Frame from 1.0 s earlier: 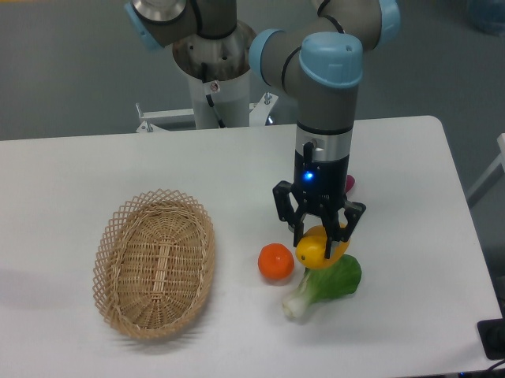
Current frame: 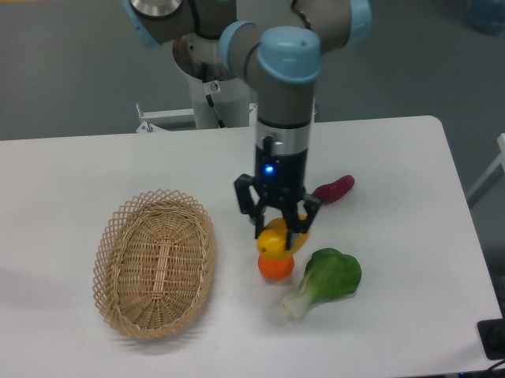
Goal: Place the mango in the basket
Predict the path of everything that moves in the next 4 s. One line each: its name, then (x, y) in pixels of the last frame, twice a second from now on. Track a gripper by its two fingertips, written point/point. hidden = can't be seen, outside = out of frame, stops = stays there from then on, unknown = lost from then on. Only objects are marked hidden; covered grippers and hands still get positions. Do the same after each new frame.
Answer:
yellow mango: (282, 238) (223, 244) (182, 253) (167, 256) (159, 256) stops
gripper: (291, 245)/(266, 236) (233, 253)/(208, 247) (188, 263)/(164, 260) (169, 271)/(147, 266) (160, 270)/(137, 264) (162, 270)/(125, 259) (176, 278)/(133, 270) (252, 275)/(206, 265) (318, 235)/(272, 218)

